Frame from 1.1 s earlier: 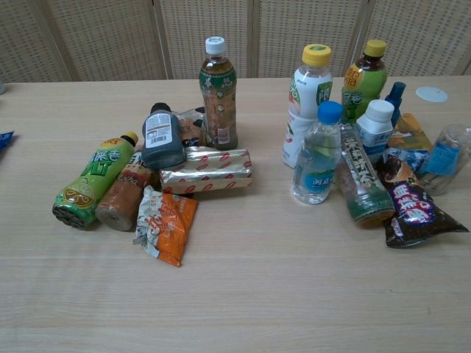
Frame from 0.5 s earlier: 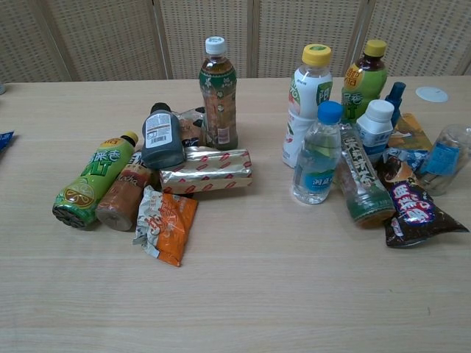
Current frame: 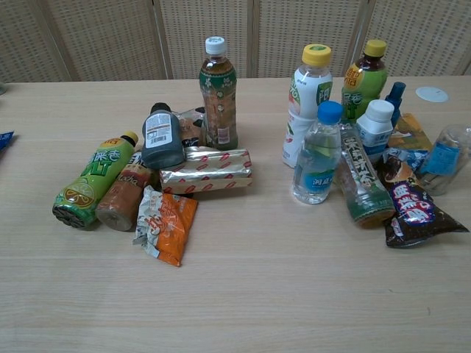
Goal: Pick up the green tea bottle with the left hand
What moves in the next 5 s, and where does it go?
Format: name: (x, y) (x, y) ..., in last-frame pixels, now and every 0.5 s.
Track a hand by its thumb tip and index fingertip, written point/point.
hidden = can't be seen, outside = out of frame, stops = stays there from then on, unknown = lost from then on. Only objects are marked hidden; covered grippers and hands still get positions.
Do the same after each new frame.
green tea bottle with yellow cap: (95, 181) (95, 181) (95, 181) (93, 179) (87, 179) (84, 179) (73, 185) (62, 194) (48, 186) (38, 146) hidden
left robot hand: outside (3, 191)/(74, 128) (49, 199)/(117, 146) (57, 209)/(127, 157) (44, 212)/(112, 159) (49, 214)/(109, 166) (41, 217)/(100, 171) (37, 220)/(92, 174) (36, 207)/(70, 174) (32, 172)/(53, 136) outside

